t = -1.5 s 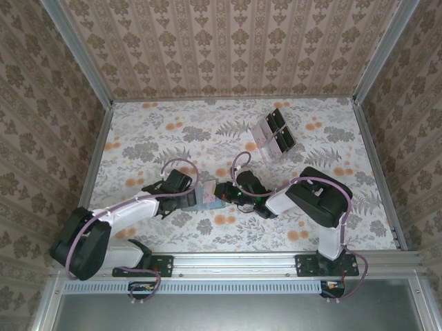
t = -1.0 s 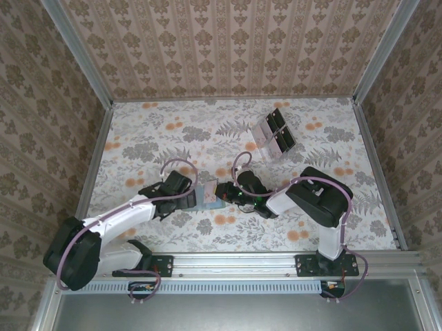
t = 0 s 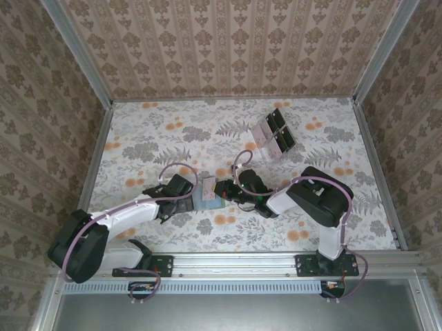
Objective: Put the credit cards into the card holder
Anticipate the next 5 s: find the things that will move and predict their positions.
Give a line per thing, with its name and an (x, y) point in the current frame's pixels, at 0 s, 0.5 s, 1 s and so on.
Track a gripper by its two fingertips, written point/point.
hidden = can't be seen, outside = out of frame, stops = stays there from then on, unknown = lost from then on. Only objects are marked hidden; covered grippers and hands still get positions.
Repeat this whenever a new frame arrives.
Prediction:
pink credit card: (209, 188) (208, 190) (207, 191) (206, 193) (206, 195) (206, 196) (204, 196) (201, 196) stops
robot's left gripper: (161, 205)/(185, 202) (161, 205)/(185, 202) (161, 205)/(185, 202) (161, 206)/(185, 202) (161, 206)/(185, 202) (161, 206)/(185, 202) (161, 206)/(185, 202) (161, 206)/(185, 202) (159, 200)/(183, 195) (155, 199)/(178, 192) (154, 207)/(177, 199)
robot's right gripper: (213, 187)/(214, 187) (212, 189)/(213, 189) (212, 189)/(212, 190) (211, 191)/(211, 191) (210, 193)/(210, 193) (211, 195)/(211, 195) (208, 195)/(209, 196) (205, 195)/(205, 195) (199, 191)/(205, 195) (200, 190)/(209, 192) (208, 192)/(210, 192)

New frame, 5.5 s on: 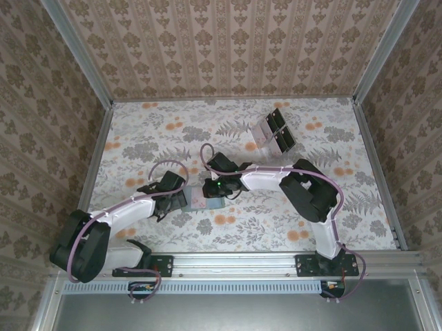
robot's left gripper: (154, 207)/(177, 200) (154, 207)/(178, 199) (155, 207)/(178, 199) (154, 202)/(178, 195) (158, 203)/(182, 197) (160, 203)/(184, 198) (161, 203)/(184, 198) (161, 203)/(185, 198) (159, 199)/(183, 194) (161, 196)/(185, 191) (171, 196)/(195, 193)
robot's right gripper: (205, 194)/(207, 194) (199, 195)/(201, 195) (199, 195)/(205, 195) (213, 197)/(218, 197) (215, 193)/(217, 193) (211, 198)/(211, 198) (210, 199)/(211, 199) (208, 200)/(208, 200) (205, 193)/(212, 192) (214, 191)/(222, 190) (212, 192)/(223, 191)

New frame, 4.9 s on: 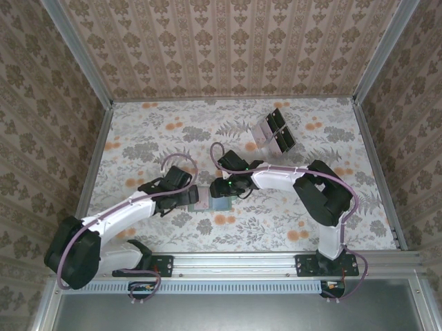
robot's left gripper: (168, 197)/(192, 193) (181, 197)/(205, 196) (180, 198)/(204, 197) (179, 198)/(203, 197) (179, 198)/(203, 197) (182, 198)/(206, 197) (184, 196)/(208, 196) (183, 196)/(207, 197) (180, 199)/(204, 200) stops

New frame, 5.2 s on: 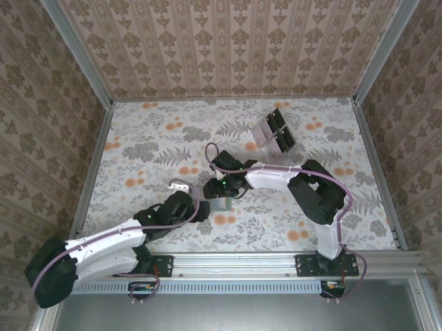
robot's left gripper: (182, 203)/(205, 204) (186, 205)/(209, 207) (188, 200)/(210, 202) (187, 203)/(210, 205) (185, 204)/(207, 206) (185, 203)/(207, 205) (185, 203)/(207, 205) (182, 202)/(205, 203) (166, 198)/(189, 195) (163, 203)/(186, 198) (168, 195)/(191, 190)
robot's right gripper: (207, 196)/(217, 195) (207, 196)/(217, 195) (206, 195)/(217, 194) (206, 195)/(217, 194) (206, 195)/(217, 194) (210, 186)/(221, 187) (210, 191)/(220, 193) (203, 190)/(213, 193) (188, 189)/(198, 190) (189, 184)/(200, 184) (245, 133)/(256, 133)

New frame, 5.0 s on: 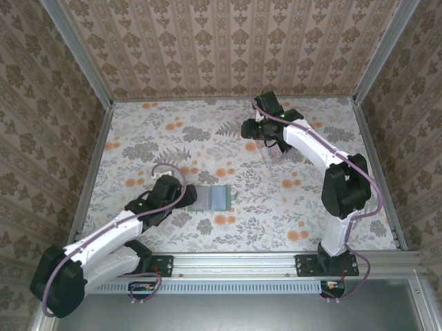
pink credit card: (259, 134) (259, 134) (259, 134) (259, 134) (259, 134) (259, 133) (258, 128) (246, 136) (215, 185) (216, 193) (225, 191)
robot's left gripper: (168, 195)/(190, 190) (171, 190)/(194, 186) (173, 190)/(196, 186) (174, 190)/(196, 186) (174, 189)/(197, 185) (175, 189)/(197, 185) (175, 190)/(198, 185) (173, 189)/(195, 185) (164, 190)/(188, 185) (164, 193)/(188, 188) (172, 193)/(195, 190)
robot's right gripper: (244, 133)/(256, 134) (254, 132)/(262, 130) (257, 130)/(265, 128) (257, 133)/(264, 131) (258, 133)/(262, 132) (259, 132)/(259, 132) (258, 128)/(259, 128) (248, 133)/(249, 133) (217, 183)/(217, 183) (216, 191)/(216, 191) (228, 190)/(228, 190)

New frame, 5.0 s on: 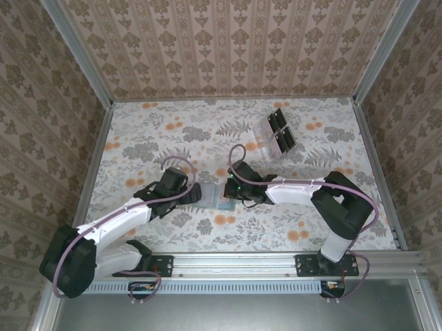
pink credit card: (225, 191) (227, 189) (228, 188) (223, 188) (222, 188) (221, 189) (220, 192) (218, 194) (217, 195) (213, 195) (211, 195)
robot's left gripper: (172, 193)/(195, 190) (182, 191)/(206, 191) (182, 193)/(206, 193) (179, 196)/(202, 196) (179, 196)/(202, 196) (179, 196)/(202, 196) (179, 196)/(202, 196) (179, 196)/(202, 196) (179, 196)/(202, 196) (179, 196)/(202, 196) (167, 192)/(191, 189)
robot's right gripper: (228, 190)/(228, 190) (230, 186)/(230, 186) (228, 186)/(229, 186) (225, 189)/(225, 189) (224, 185)/(224, 185) (223, 187)/(224, 187) (223, 191)/(223, 191) (223, 194)/(223, 194) (220, 195)/(220, 195) (216, 194)/(217, 194) (208, 191)/(219, 193)

